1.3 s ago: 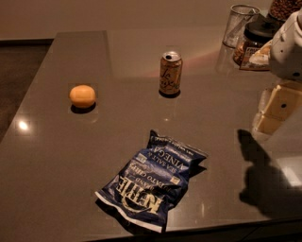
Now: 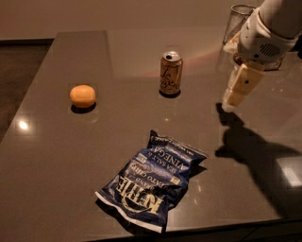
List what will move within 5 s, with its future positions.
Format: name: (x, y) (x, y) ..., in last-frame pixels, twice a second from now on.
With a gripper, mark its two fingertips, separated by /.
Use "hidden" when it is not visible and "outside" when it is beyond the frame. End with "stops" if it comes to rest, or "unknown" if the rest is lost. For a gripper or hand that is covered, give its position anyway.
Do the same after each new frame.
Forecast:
orange fruit: (83, 96) (83, 96) (83, 96) (83, 96) (83, 96) (83, 96) (83, 96) (83, 96) (83, 96) (84, 96) (95, 96)
robot gripper: (227, 109)/(226, 94) (210, 101)/(210, 87) (188, 90)/(189, 77) (160, 81)/(160, 68) (134, 88)/(133, 74) (112, 100)/(110, 84) (96, 112)/(95, 91) (88, 116)/(88, 93) (84, 118)/(85, 94) (85, 111)/(86, 94) (96, 108)/(97, 93)

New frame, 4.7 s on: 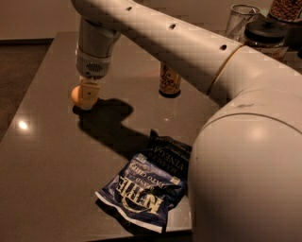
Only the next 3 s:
orange fruit: (84, 96) (100, 95) (117, 97) (126, 108) (126, 119) (125, 123) (128, 128)
robot gripper: (86, 108)/(87, 94) (101, 108)/(102, 93) (118, 110)/(118, 95) (127, 121)/(127, 105) (127, 132)/(127, 115) (125, 137)/(126, 120) (125, 142)/(127, 123)

